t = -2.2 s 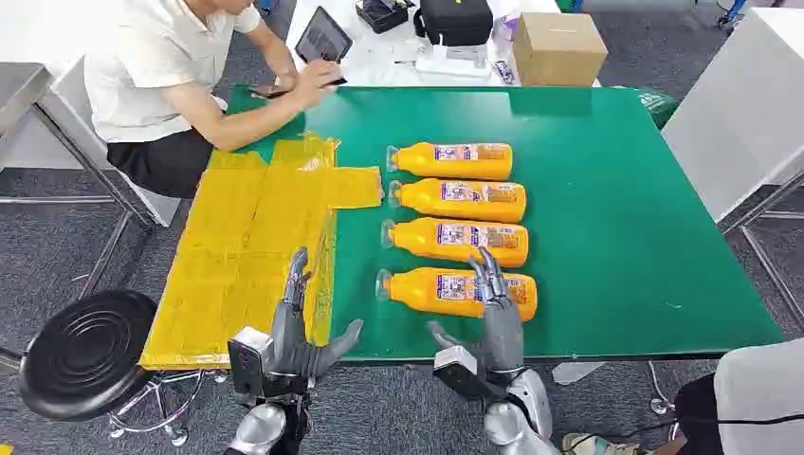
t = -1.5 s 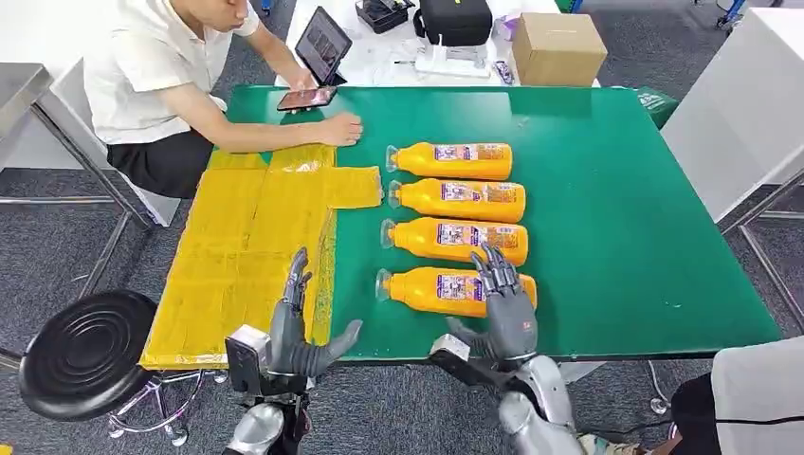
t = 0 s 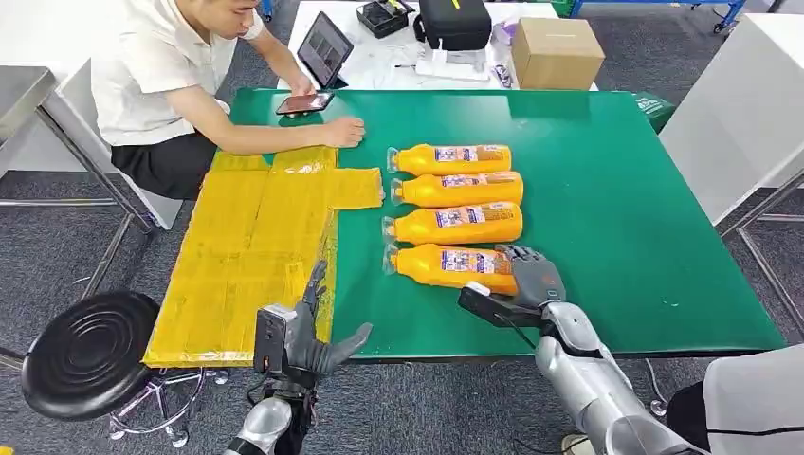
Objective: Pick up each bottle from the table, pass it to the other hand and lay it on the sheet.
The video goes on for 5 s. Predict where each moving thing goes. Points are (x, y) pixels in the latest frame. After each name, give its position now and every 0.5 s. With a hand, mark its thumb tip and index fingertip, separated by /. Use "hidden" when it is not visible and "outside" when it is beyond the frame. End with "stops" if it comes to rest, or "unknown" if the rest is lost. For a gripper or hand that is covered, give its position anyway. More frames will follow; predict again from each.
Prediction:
orange detergent bottle: (459, 268) (452, 268) (443, 270) (419, 279) (366, 276) (341, 283) (316, 291) (299, 294) (290, 294) (289, 284) (276, 272)
left robot hand: (371, 324)/(323, 261) (364, 320)/(315, 259) (356, 318)/(307, 259) (352, 327)/(307, 270) (375, 344)/(341, 281) (365, 326)/(328, 266) (355, 307)/(314, 251) (330, 300)/(302, 252) (322, 301)/(297, 262) (318, 300)/(283, 258) (299, 295)/(265, 249)
right robot hand: (484, 297)/(498, 248) (480, 302)/(489, 252) (474, 310)/(480, 260) (451, 326)/(460, 270) (400, 322)/(406, 262) (380, 330)/(385, 269) (360, 338)/(364, 276) (349, 341)/(350, 276) (354, 353)/(348, 280) (383, 376)/(377, 297) (397, 380)/(399, 301)

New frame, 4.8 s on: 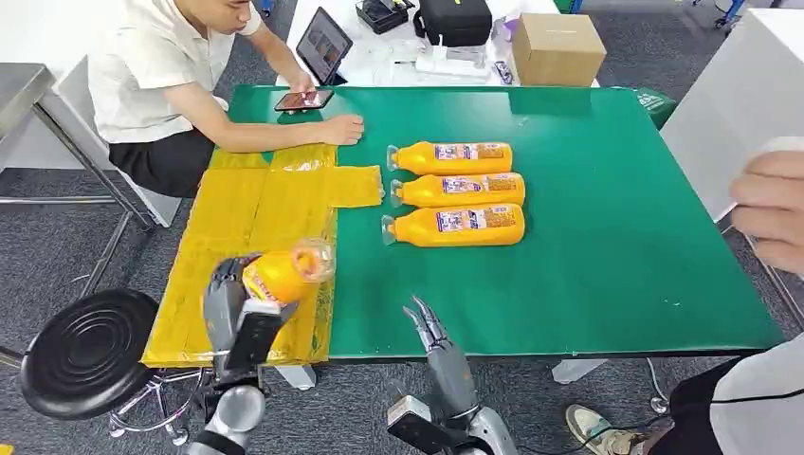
orange detergent bottle: (279, 275) (273, 268) (278, 265) (284, 262) (284, 259) (281, 256) (277, 252) (281, 216) (288, 172) (291, 146) (291, 145)
orange detergent bottle: (455, 226) (455, 226) (455, 226) (455, 226) (459, 237) (467, 256) (475, 274) (474, 272) (471, 266) (461, 263) (446, 259)
smartphone: (304, 101) (305, 101) (307, 101) (308, 102) (310, 101) (310, 100) (311, 99) (314, 96) stops
black and white handheld controller: (789, 195) (731, 196) hidden hidden hidden hidden (788, 68) (783, 78) (777, 90) (787, 75) (800, 57)
left robot hand: (293, 305)/(255, 255) (309, 279)/(279, 239) (317, 279)/(290, 230) (326, 278)/(301, 222) (317, 276)/(281, 218) (297, 273)/(239, 218) (277, 270)/(198, 218) (279, 269)/(199, 215) (288, 268)/(210, 212) (297, 269)/(225, 214) (321, 297)/(266, 246)
right robot hand: (404, 387)/(406, 308) (386, 368)/(389, 292) (391, 365)/(398, 292) (396, 362)/(406, 293) (418, 350)/(434, 283) (452, 332)/(475, 266) (486, 314)/(516, 249) (492, 302)/(520, 243) (491, 293)/(514, 241) (488, 291)/(503, 243) (479, 296)/(494, 248)
human hand (seated person's right) on the left: (354, 117)/(363, 123) (356, 117)/(364, 123) (363, 135)/(372, 143) (370, 152)/(379, 163) (365, 181)/(368, 194) (350, 217)/(344, 232) (336, 253)/(320, 270) (324, 209)/(316, 225) (313, 146)/(316, 159) (320, 106)/(331, 116) (327, 98)/(338, 103)
human hand (seated person's left) on the right: (308, 96)/(313, 103) (301, 92)/(313, 102) (303, 93)/(313, 103) (305, 94)/(314, 104) (306, 93)/(315, 104) (307, 92)/(317, 102) (308, 91)/(319, 101) (309, 88)/(321, 98) stops
operator's hand with red bracelet: (766, 157)/(746, 167) (691, 153)/(668, 163) outside outside outside outside (785, 83)/(764, 59) (779, 91)/(756, 72) (771, 101)/(747, 88) (776, 94)/(761, 75) (794, 88)/(786, 69)

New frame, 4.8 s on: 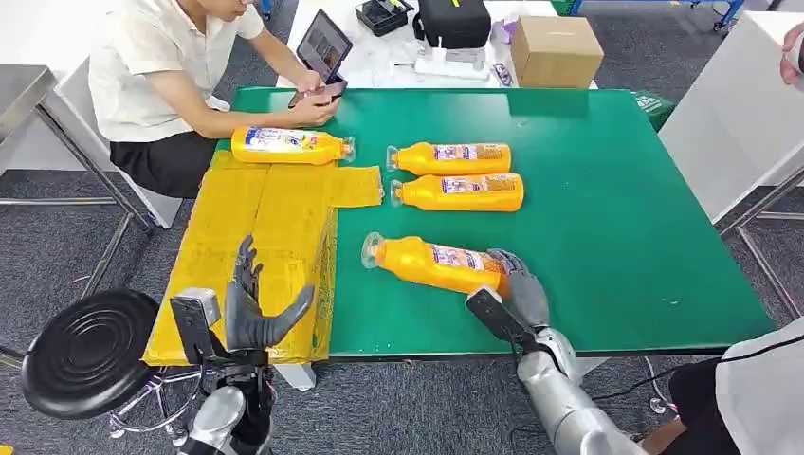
orange detergent bottle: (445, 265) (448, 249) (395, 259) (349, 268) (327, 272) (297, 266) (255, 245) (240, 237) (266, 248) (289, 258) (311, 265)
black and white handheld controller: (800, 57) hidden hidden hidden hidden hidden hidden (761, 180) (731, 182) (741, 174) hidden
left robot hand: (310, 287)/(250, 236) (337, 312)/(289, 260) (356, 310)/(314, 264) (369, 305)/(333, 263) (354, 290)/(328, 248) (328, 276)/(302, 232) (284, 260)/(244, 215) (269, 253)/(225, 209) (299, 258)/(267, 221) (323, 265)/(301, 224) (341, 276)/(325, 225)
right robot hand: (481, 298)/(489, 251) (476, 294)/(501, 243) (431, 300)/(452, 244) (391, 307)/(407, 246) (368, 314)/(384, 252) (359, 330)/(376, 262) (372, 358)/(392, 280) (382, 369)/(404, 288) (387, 351)/(408, 281) (401, 336)/(413, 275) (415, 334)/(420, 277)
operator's hand with red bracelet: (791, 80)/(783, 57) (799, 101)/(791, 88) (801, 148)/(795, 133) (802, 186)/(798, 170) outside outside outside (733, 132)/(711, 142) (697, 140)/(675, 151) (707, 133)/(685, 144) outside

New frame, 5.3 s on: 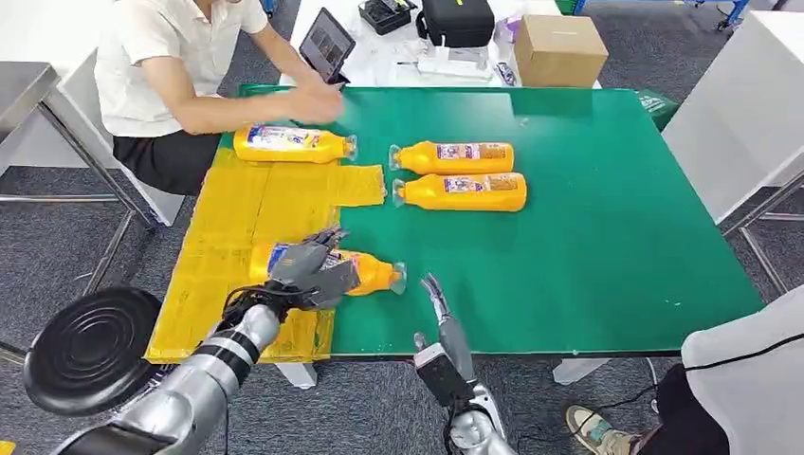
orange detergent bottle: (325, 270) (327, 270) (327, 270) (323, 268) (286, 211) (276, 181) stops
orange detergent bottle: (460, 191) (460, 191) (490, 263) (485, 274) (483, 271) (480, 263) (466, 258) (440, 263) (382, 266) (340, 261) (330, 257)
black and white handheld controller: hidden hidden (794, 52) (775, 55) (730, 68) (718, 91) (749, 81) (796, 107) hidden hidden hidden
left robot hand: (352, 283)/(339, 230) (337, 285)/(288, 209) (306, 284)/(239, 215) (299, 282)/(226, 214) (307, 281)/(238, 211) (320, 279)/(255, 206) (336, 287)/(283, 216) (350, 307)/(313, 240) (364, 305)/(324, 252) (365, 289)/(320, 253) (357, 279)/(312, 251)
right robot hand: (418, 336)/(423, 280) (423, 341)/(454, 280) (446, 358)/(456, 285) (509, 315)/(530, 251) (504, 303)/(525, 237) (499, 289)/(517, 237) (489, 292)/(501, 245) (463, 305)/(474, 255) (406, 311)/(415, 259) (362, 315)/(372, 259) (348, 322)/(362, 257)
human hand (seated person's right) on the left: (333, 92)/(343, 107) (412, 187)/(403, 204) (436, 260)/(421, 274) (420, 266)/(406, 289) (347, 219)/(334, 233) (314, 154)/(305, 165) (302, 105)/(309, 111) (329, 109)/(342, 102) (329, 103)/(342, 95) stops
operator's hand with red bracelet: outside outside (802, 65)/(776, 34) (768, 73)/(744, 47) (720, 86)/(698, 64) (714, 104)/(691, 88) (743, 99)/(721, 81) (786, 138)/(769, 111) (793, 214)/(776, 182) (798, 247)/(784, 213) outside

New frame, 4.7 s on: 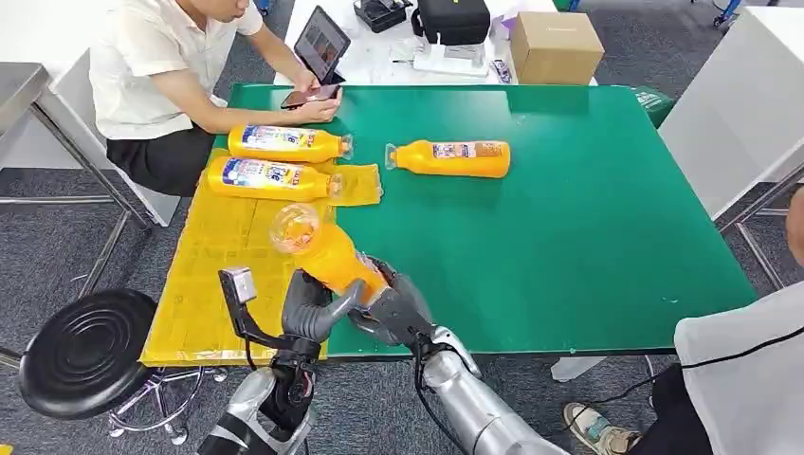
orange detergent bottle: (334, 258) (327, 256) (305, 251) (290, 248) (298, 250) (299, 252) (298, 251) (298, 253) (295, 255) (289, 215) (278, 202)
orange detergent bottle: (451, 160) (451, 160) (451, 160) (451, 160) (451, 160) (451, 159) (457, 190) (467, 264) (470, 260) stops
black and white handheld controller: hidden hidden hidden (732, 181) (714, 175) (781, 163) hidden (789, 28) (702, 73) (686, 97) (683, 116)
left robot hand: (361, 282)/(315, 251) (354, 278)/(310, 250) (323, 277)/(290, 236) (307, 269)/(283, 221) (324, 267)/(307, 219) (319, 278)/(307, 210) (298, 273)/(262, 200) (271, 278)/(203, 205) (290, 269)/(222, 195) (305, 266)/(246, 192) (312, 259)/(251, 184)
right robot hand: (353, 315)/(366, 258) (345, 326)/(360, 257) (355, 347)/(369, 273) (361, 360)/(375, 283) (348, 352)/(369, 271) (354, 352)/(376, 272) (394, 354)/(411, 279) (485, 333)/(495, 268) (495, 290)/(520, 222) (491, 287)/(514, 227) (490, 284)/(506, 234)
human hand (seated person's right) on the left: (329, 102)/(342, 94) (329, 101)/(343, 94) (330, 101)/(344, 94) (329, 80)/(340, 80) (350, 84)/(356, 96) (396, 144)/(393, 157) (410, 182)/(401, 198) (413, 250)/(401, 266) (379, 222)/(381, 254) (333, 200)/(328, 233) (312, 189)/(314, 224)
operator's hand with red bracelet: (800, 254)/(789, 221) outside outside (695, 136)/(671, 149) (678, 136)/(654, 148) (756, 123)/(734, 133) outside (795, 47)/(771, 8) (696, 92)/(668, 67) (678, 114)/(660, 90) (678, 131)/(657, 111)

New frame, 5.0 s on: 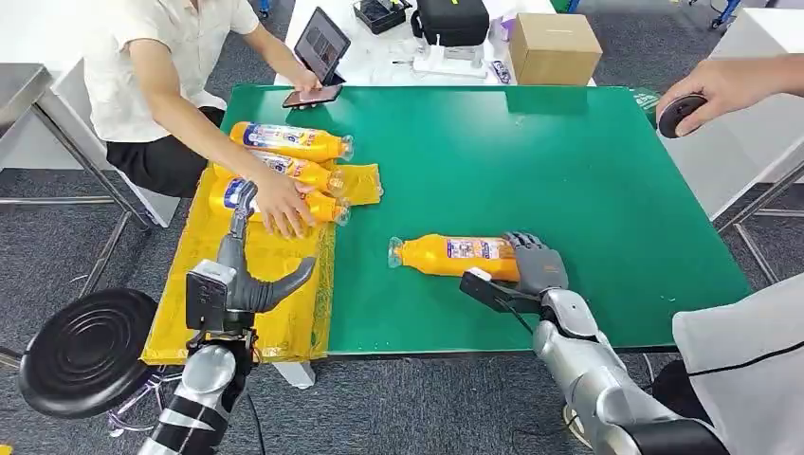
orange detergent bottle: (466, 256) (434, 246) (396, 243) (327, 278) (323, 271) (311, 262) (291, 250) (292, 246) stops
black and white handheld controller: (683, 116) (761, 99) hidden hidden hidden hidden hidden hidden hidden hidden hidden
left robot hand: (312, 259)/(251, 184) (327, 275)/(286, 210) (339, 298)/(310, 241) (358, 308)/(319, 261) (350, 297)/(309, 259) (336, 286)/(291, 253) (312, 277)/(267, 238) (311, 273)/(281, 223) (309, 269)/(294, 208) (307, 270)/(295, 201) (305, 278)/(275, 207)
right robot hand: (490, 284)/(506, 234) (461, 289)/(475, 240) (416, 299)/(432, 246) (362, 328)/(369, 269) (353, 330)/(363, 271) (345, 341)/(357, 274) (338, 363)/(349, 277) (334, 358)/(344, 275) (330, 353)/(339, 272) (336, 344)/(352, 264) (355, 331)/(392, 248)
human hand (seated person's right) on the left: (312, 189)/(314, 224) (251, 57)/(261, 64) (231, 4)/(240, 0) (226, 8)/(235, 0) (222, 16)/(230, 2) (219, 22)/(227, 5) (219, 25)/(230, 6) (219, 25)/(229, 6) (220, 24)/(228, 6) (234, 25)/(241, 13) (268, 28)/(277, 31)
operator's hand with red bracelet: (678, 131)/(657, 111) (745, 130)/(729, 103) (802, 186)/(794, 158) (796, 227)/(785, 195) outside outside outside outside outside (800, 182)/(793, 136) outside

